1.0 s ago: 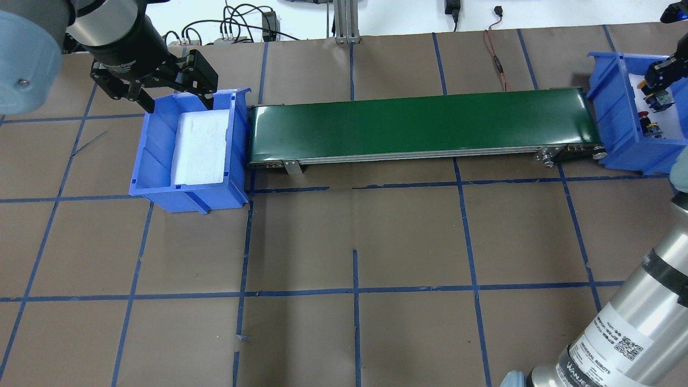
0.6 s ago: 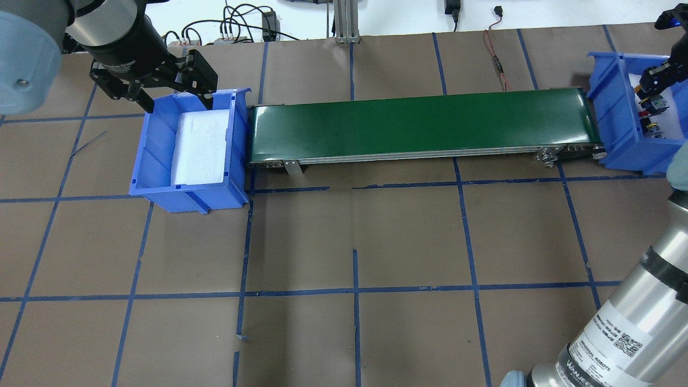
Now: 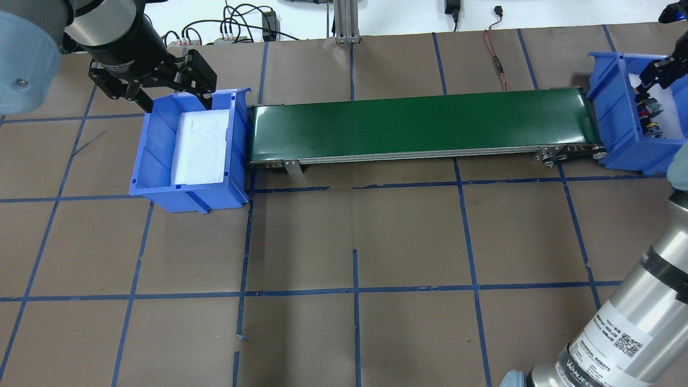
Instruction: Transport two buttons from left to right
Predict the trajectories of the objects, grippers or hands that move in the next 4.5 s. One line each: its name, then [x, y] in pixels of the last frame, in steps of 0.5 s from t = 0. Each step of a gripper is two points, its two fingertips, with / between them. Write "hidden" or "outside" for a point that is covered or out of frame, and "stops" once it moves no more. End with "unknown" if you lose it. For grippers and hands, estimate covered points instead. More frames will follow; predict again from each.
robot's right gripper: [644, 91]/[664, 86] [664, 62]/[686, 55] [616, 25]/[642, 17] [540, 17]/[573, 9] [497, 42]/[546, 31] [509, 112]/[566, 100] [514, 122]/[573, 108] [514, 126]/[573, 112] [513, 129]/[571, 116] [512, 130]/[570, 117]

